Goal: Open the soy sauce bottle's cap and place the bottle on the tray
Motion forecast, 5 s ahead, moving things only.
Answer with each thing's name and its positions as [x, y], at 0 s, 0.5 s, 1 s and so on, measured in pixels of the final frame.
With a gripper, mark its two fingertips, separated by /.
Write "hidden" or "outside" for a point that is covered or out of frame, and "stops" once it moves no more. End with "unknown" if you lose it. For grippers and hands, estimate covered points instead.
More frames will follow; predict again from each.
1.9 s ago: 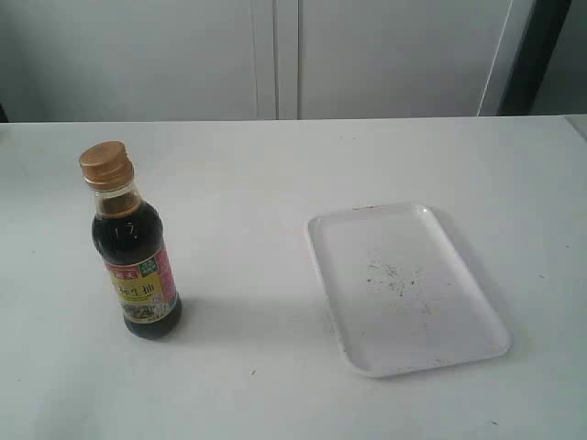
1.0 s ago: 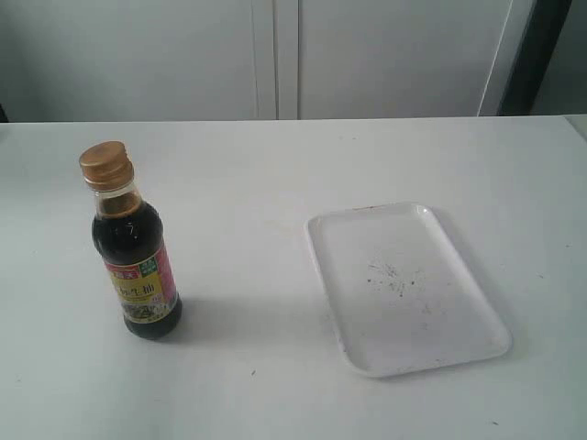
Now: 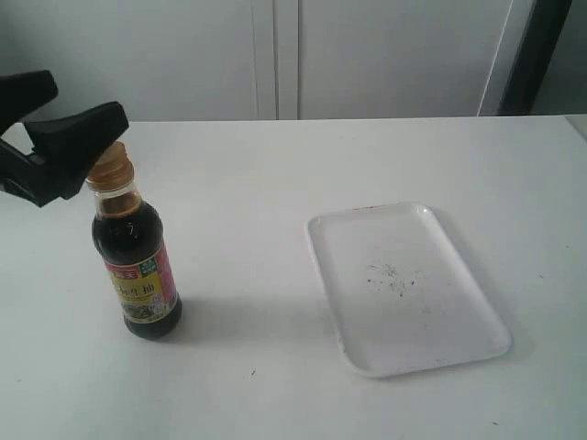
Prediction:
robot's left gripper: [58, 79]/[126, 105] [99, 117]/[162, 144] [118, 152]/[176, 181] [131, 193]/[185, 220] [137, 218]/[189, 246] [146, 227]/[181, 248] [149, 226]/[183, 253] [152, 227]/[185, 258] stops
robot's right gripper: outside outside outside outside outside outside outside outside outside outside [511, 16]/[511, 16]

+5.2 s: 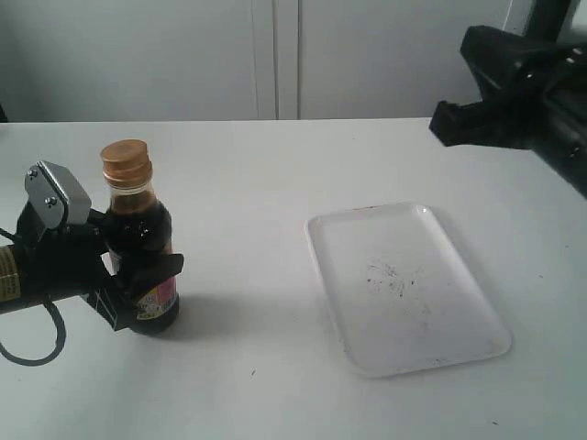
robot's right gripper: [466, 38]/[466, 38] [362, 96]/[362, 96] [267, 147]/[267, 147] [206, 159]/[206, 159] [182, 160]/[182, 160] [167, 159]/[167, 159] [164, 155]/[164, 155] [152, 148]/[152, 148] [90, 39]/[90, 39] [145, 60]/[145, 60] [175, 107]/[175, 107]

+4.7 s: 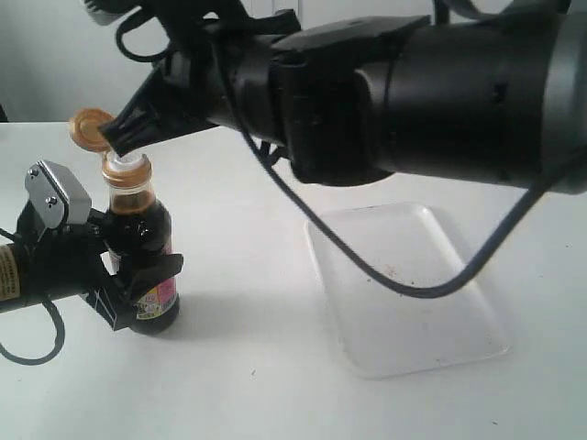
soy sauce bottle with orange flip cap: [140, 239] [140, 239] [140, 239] [140, 239] [140, 238] [132, 215] [207, 171] [304, 167] [369, 183] [384, 192] [384, 193]
robot's left gripper: [153, 228]/[185, 261] [153, 228]/[185, 261] [153, 229]/[185, 261] [153, 229]/[185, 261] [154, 227]/[186, 260] [146, 205]/[183, 231] [208, 165]/[249, 189] [327, 154]/[373, 175] [375, 169]/[422, 192] [384, 182]/[430, 205] [383, 185]/[428, 208]
robot's right gripper: [167, 70]/[167, 70] [175, 140]/[175, 140] [280, 208]/[280, 207] [402, 200]/[403, 200] [505, 172]/[505, 172] [506, 166]/[506, 166] [505, 165]/[506, 165] [539, 159]/[539, 159] [529, 174]/[529, 174] [523, 171]/[523, 171] [521, 171]/[521, 171]

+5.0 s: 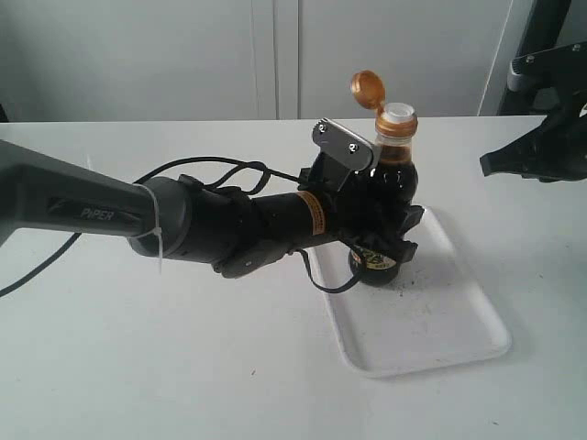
robot's left gripper: [383, 185]/[428, 208] [370, 183]/[435, 213] [361, 177]/[429, 207] [363, 138]/[437, 166] [361, 87]/[443, 112] [342, 51]/[428, 73] [297, 55]/[301, 57] [161, 65]/[165, 67] outside/[3, 197] outside outside
robot's right gripper: [521, 171]/[521, 171] [521, 171]/[521, 171] [521, 170]/[521, 170] [519, 170]/[519, 170] [519, 169]/[519, 169] [519, 169]/[519, 169] [519, 169]/[519, 169] [536, 151]/[536, 151] [550, 155]/[550, 155] [573, 189]/[573, 189] [550, 140]/[550, 140]

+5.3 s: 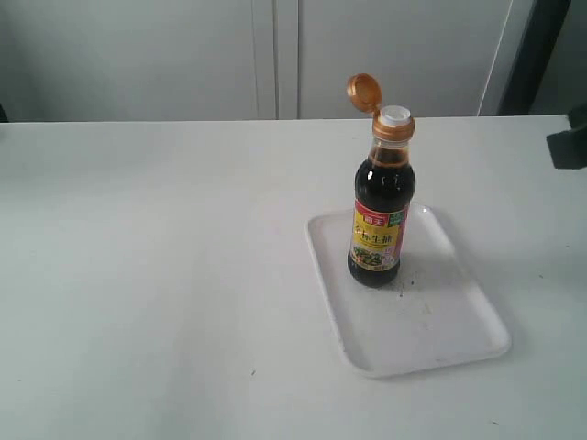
robot's right gripper: [576, 119]/[576, 119] outside outside outside stops

